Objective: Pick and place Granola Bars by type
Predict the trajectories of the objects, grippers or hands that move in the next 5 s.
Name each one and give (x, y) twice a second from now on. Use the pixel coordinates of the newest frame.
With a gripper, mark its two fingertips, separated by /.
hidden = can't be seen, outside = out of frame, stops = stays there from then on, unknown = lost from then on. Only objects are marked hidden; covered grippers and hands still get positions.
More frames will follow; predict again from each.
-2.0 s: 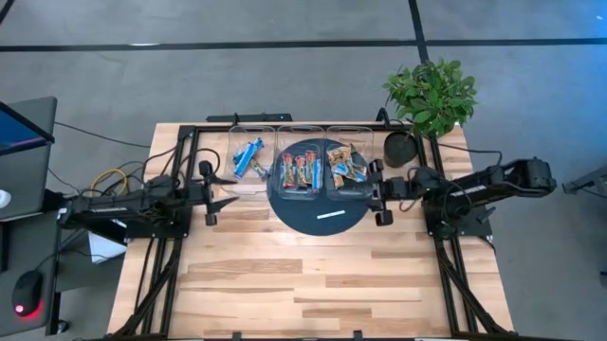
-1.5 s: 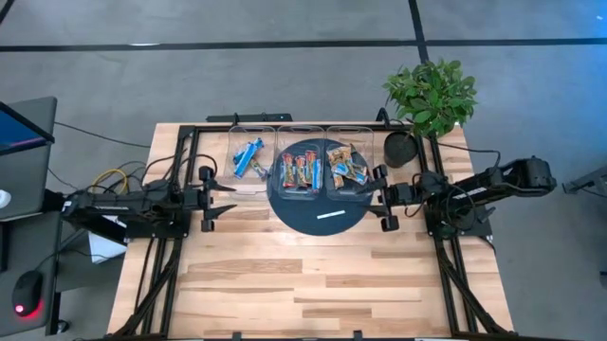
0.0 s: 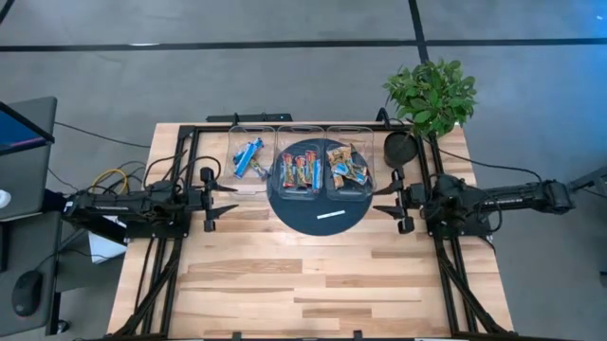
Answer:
robot's right gripper: (373, 206)/(371, 194) (372, 198)/(373, 188) (379, 197)/(380, 187) (379, 201)/(379, 191) (379, 200)/(379, 190) (381, 209)/(380, 198) (380, 209)/(379, 199) (381, 219)/(379, 210) (378, 210)/(377, 200) stops

